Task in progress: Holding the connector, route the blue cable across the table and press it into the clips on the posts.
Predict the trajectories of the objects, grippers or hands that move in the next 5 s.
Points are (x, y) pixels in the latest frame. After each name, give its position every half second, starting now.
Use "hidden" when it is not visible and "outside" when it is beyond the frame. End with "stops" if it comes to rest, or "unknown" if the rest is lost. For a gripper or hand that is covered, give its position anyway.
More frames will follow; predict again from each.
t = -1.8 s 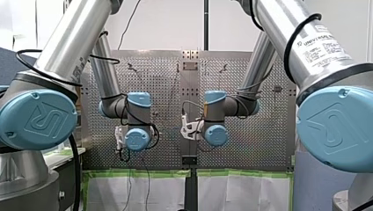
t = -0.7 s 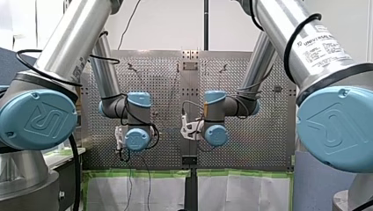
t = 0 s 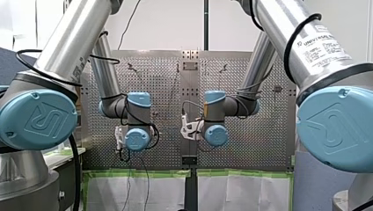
robot's right gripper: (199, 126) (199, 126) (199, 126) (199, 126) (199, 126) (199, 126) (199, 126) (199, 126) (199, 126) (202, 130) (205, 153)

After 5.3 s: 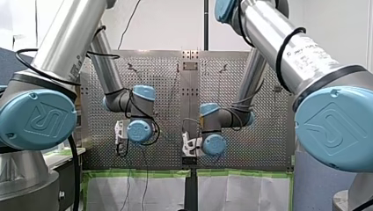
blue cable: (146, 166) (140, 157) (134, 146) (128, 137) (125, 131) (122, 127) (119, 123) stops
robot's left gripper: (151, 127) (141, 115) (133, 102) (129, 85) (128, 79) (122, 72) (121, 65) stops
robot's right gripper: (202, 147) (193, 126) (183, 98) (178, 80) (170, 75) (167, 71) (164, 66) (161, 64) stops

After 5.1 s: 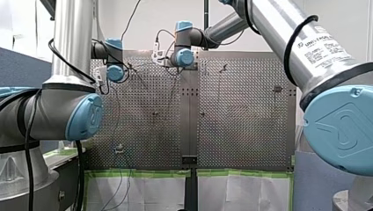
robot's left gripper: (121, 68) (118, 71) (115, 72) (119, 74) (128, 62) (136, 63) (140, 64) (141, 67) stops

